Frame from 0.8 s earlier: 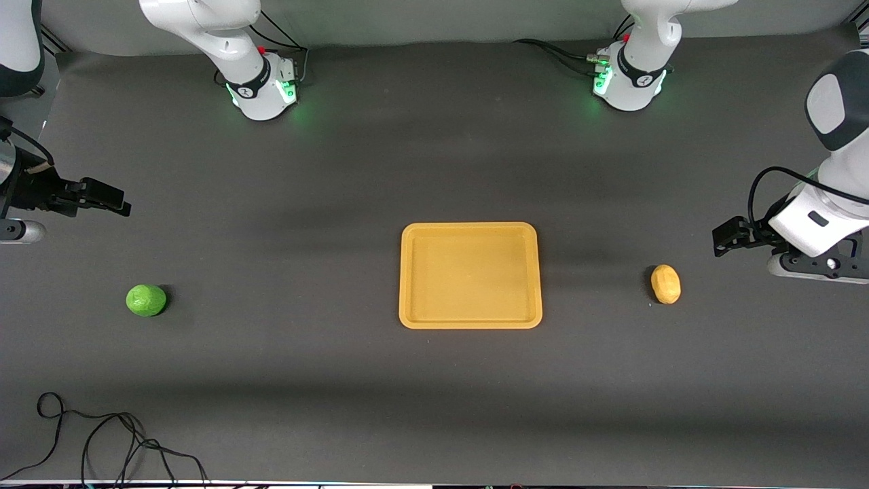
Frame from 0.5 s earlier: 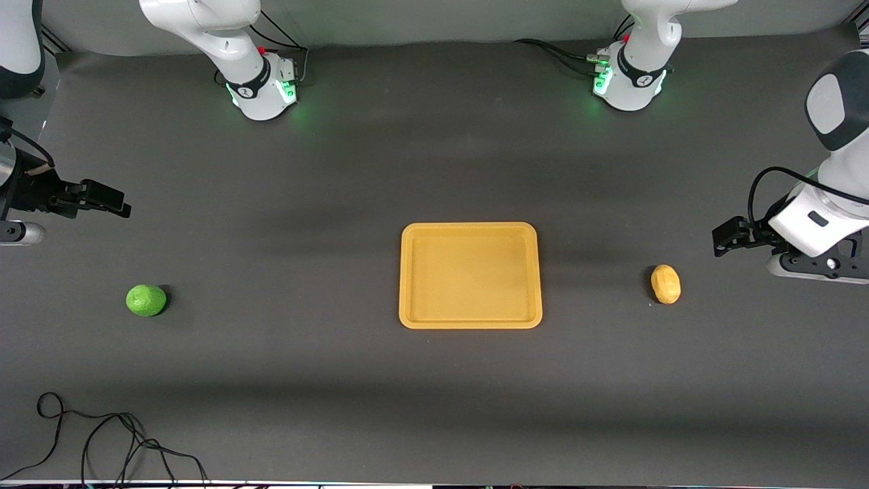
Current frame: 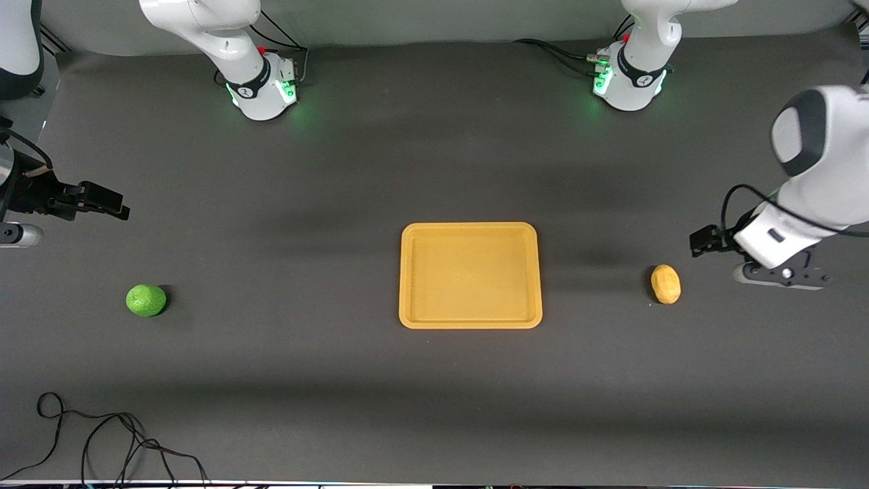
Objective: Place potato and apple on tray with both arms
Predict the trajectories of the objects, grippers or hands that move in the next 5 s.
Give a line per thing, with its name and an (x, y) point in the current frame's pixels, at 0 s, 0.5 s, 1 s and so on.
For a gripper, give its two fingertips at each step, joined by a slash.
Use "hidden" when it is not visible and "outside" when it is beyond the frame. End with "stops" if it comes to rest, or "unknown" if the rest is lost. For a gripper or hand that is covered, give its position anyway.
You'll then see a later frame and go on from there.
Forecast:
yellow potato: (665, 284) (665, 284) (665, 284) (665, 284) (645, 280) hidden hidden hidden (519, 262) stops
green apple: (145, 300) (145, 300) (145, 300) (145, 300) (145, 300) (145, 300) (145, 300) (145, 300) (140, 304) (89, 293) (91, 266)
robot's left gripper: (697, 252)/(745, 256) (664, 283)/(705, 286) (661, 301)/(698, 304) (657, 295)/(683, 296) (646, 295)/(669, 294) (535, 275)/(558, 275) (511, 269)/(531, 269) (503, 273)/(540, 273) (567, 284)/(612, 281) (711, 273)/(764, 272) (736, 244)/(791, 244)
robot's right gripper: (76, 215)/(126, 215) (76, 217)/(125, 217) (76, 217)/(125, 217) (66, 221)/(114, 221) (5, 236)/(53, 233) (33, 250)/(77, 247) (106, 284)/(141, 280) (118, 299)/(152, 295) (125, 306)/(150, 302) (82, 313)/(109, 305) (38, 261)/(72, 252)

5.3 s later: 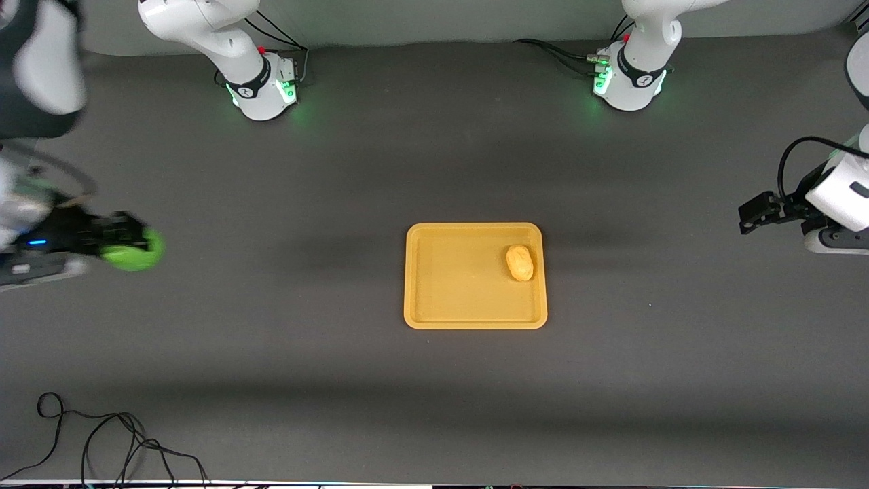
green apple: (133, 247) (335, 215) hidden hidden hidden hidden (466, 277) stops
robot's right gripper: (111, 254)/(147, 247) (318, 218)/(354, 216) (444, 211)/(476, 211) (458, 260)/(484, 261) (454, 275)/(479, 276) (449, 278)/(482, 280) (437, 250)/(480, 255) (328, 206)/(380, 214) (178, 200)/(229, 207) (86, 203)/(133, 207) (69, 214)/(117, 216)

